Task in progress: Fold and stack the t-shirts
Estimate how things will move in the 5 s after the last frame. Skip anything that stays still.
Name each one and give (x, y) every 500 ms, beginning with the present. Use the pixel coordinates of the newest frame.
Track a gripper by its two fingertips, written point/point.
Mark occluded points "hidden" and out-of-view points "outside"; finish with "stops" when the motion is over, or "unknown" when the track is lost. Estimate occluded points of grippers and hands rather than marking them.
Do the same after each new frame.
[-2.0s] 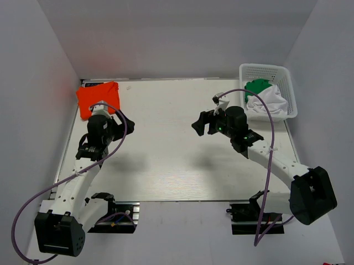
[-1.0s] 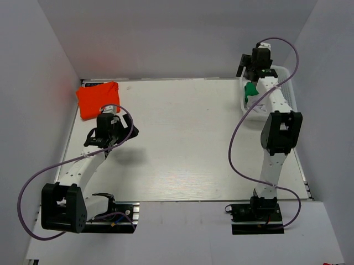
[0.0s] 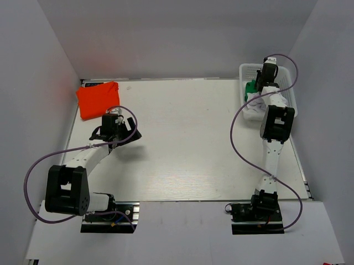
green t-shirt: (257, 90) (259, 70) (261, 58) (231, 70) (175, 145) (174, 147) (174, 147) (175, 146) (177, 135) (185, 116) (177, 121)
robot's left gripper: (126, 141)/(141, 135) (126, 140)/(141, 134) (127, 137)/(142, 132) (125, 128)/(140, 123) (125, 133)/(139, 127) (145, 158)/(157, 154) (149, 170)/(158, 167) (153, 160)/(153, 160) (143, 130)/(143, 130) (107, 106)/(107, 106) (86, 105)/(86, 105)
robot's right gripper: (261, 83)/(261, 83) (273, 53)/(274, 53) (278, 29)/(279, 29) (217, 31)/(218, 31) (197, 114)/(208, 112) (206, 127)/(220, 127) (206, 145)/(220, 144) (208, 144)/(208, 144) (217, 118)/(217, 118) (256, 84)/(256, 84) (280, 76)/(280, 76)

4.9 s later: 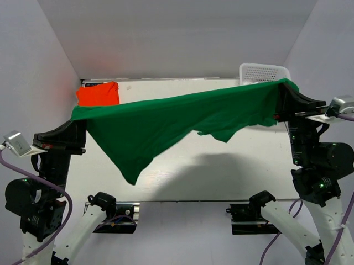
green t-shirt: (175, 119) (186, 130) (184, 125) (185, 123) (184, 123) (183, 126) (182, 129) (182, 129) (182, 129) (182, 128) (180, 122)
robot's left gripper: (83, 109)/(83, 109) (113, 88)/(113, 88) (111, 120)/(126, 113) (123, 130)/(138, 122) (141, 141)/(155, 135) (130, 138)/(145, 131) (119, 151)/(132, 139) (123, 171)/(129, 165) (124, 163)/(124, 163) (125, 158)/(125, 158) (126, 144)/(126, 144)
robot's right gripper: (281, 79)/(281, 79) (242, 71)/(242, 71) (207, 92)/(223, 91) (211, 112)/(227, 114) (210, 134)/(225, 137) (204, 154)/(220, 156) (213, 150)/(229, 153) (219, 164)/(236, 169) (219, 175)/(234, 180) (222, 166)/(222, 166) (225, 130)/(225, 130)

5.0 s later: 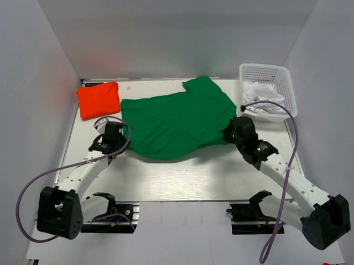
green t-shirt: (180, 121) (182, 117) (183, 114) (183, 114) (183, 114) (183, 113) (183, 113) (184, 119) (188, 135) (189, 143) (187, 139)
robot's left gripper: (126, 143)/(126, 143) (125, 134)/(125, 134) (118, 125)/(126, 115) (118, 115)/(128, 103) (126, 128)/(137, 117) (121, 130)/(133, 118) (123, 127)/(135, 117) (135, 129)/(146, 119) (127, 147)/(140, 137) (121, 151)/(134, 140) (121, 141)/(134, 130)
robot's right gripper: (225, 130)/(225, 130) (226, 111)/(226, 111) (218, 93)/(223, 94) (209, 100)/(224, 103) (199, 115)/(213, 118) (187, 105)/(199, 108) (193, 104)/(207, 105) (212, 115)/(227, 118) (219, 136)/(234, 141) (213, 148)/(228, 150) (192, 131)/(205, 132)

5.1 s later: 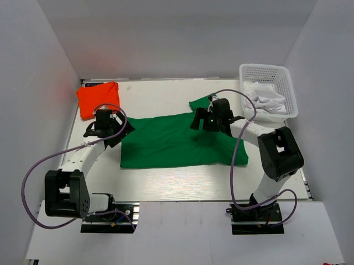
green t-shirt: (187, 139) (187, 137) (187, 137) (187, 137) (187, 137) (187, 137) (188, 143) (187, 146) (187, 147) (187, 147) (184, 148)
robot's left gripper: (121, 139)/(134, 128) (120, 123)/(133, 113) (124, 121)/(131, 116) (127, 121)/(127, 121) (126, 121)/(126, 121) (123, 121)/(123, 121) (124, 129)/(124, 129) (124, 138)/(124, 138) (114, 153)/(127, 140) (126, 144)/(139, 133) (122, 150)/(135, 139)
robot's right gripper: (191, 127)/(204, 128) (199, 108)/(214, 110) (205, 95)/(220, 96) (201, 91)/(214, 91) (208, 95)/(208, 95) (218, 96)/(218, 96) (230, 114)/(230, 114) (232, 131)/(232, 131) (219, 143)/(234, 143) (200, 135)/(213, 135) (197, 154)/(207, 152)

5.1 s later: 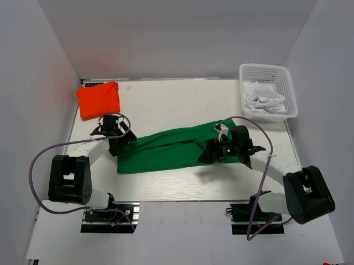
green t-shirt: (184, 148) (183, 148) (183, 149) (182, 150) (181, 149) (177, 146) (176, 132) (178, 132) stops
robot's left gripper: (121, 151)/(134, 140) (116, 154)/(129, 143) (111, 152)/(124, 140) (112, 140)/(125, 128) (127, 140)/(140, 130) (134, 160)/(147, 150) (165, 162)/(177, 154) (156, 179)/(173, 172) (147, 182)/(166, 179) (143, 178)/(161, 175) (154, 175)/(163, 174)
robot's right gripper: (198, 160)/(207, 157) (198, 142)/(210, 138) (192, 138)/(203, 136) (190, 163)/(199, 158) (198, 158)/(212, 156) (200, 133)/(214, 136) (180, 100)/(192, 101) (183, 95)/(194, 98) (184, 97)/(195, 98) (186, 103)/(199, 102) (190, 172)/(202, 171)

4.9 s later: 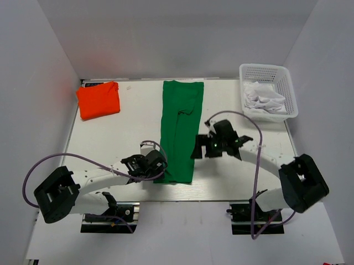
green t-shirt: (180, 131) (180, 131) (180, 133) (181, 126) (181, 119) (181, 116) stops
robot's left gripper: (150, 176)/(163, 174) (159, 178)/(164, 178) (164, 181)/(164, 181) (171, 166)/(171, 166) (169, 137)/(169, 137) (169, 122)/(169, 122) (168, 115)/(168, 115) (154, 108)/(170, 104) (154, 139)/(167, 137) (162, 142)/(165, 142) (163, 140)/(163, 140)
robot's right gripper: (191, 156)/(204, 155) (186, 182)/(195, 181) (193, 180)/(193, 180) (192, 161)/(192, 161) (195, 136)/(195, 136) (195, 124)/(195, 124) (194, 118)/(194, 118) (187, 109)/(202, 108) (189, 135)/(202, 134) (189, 141)/(198, 141) (196, 140)/(196, 140)

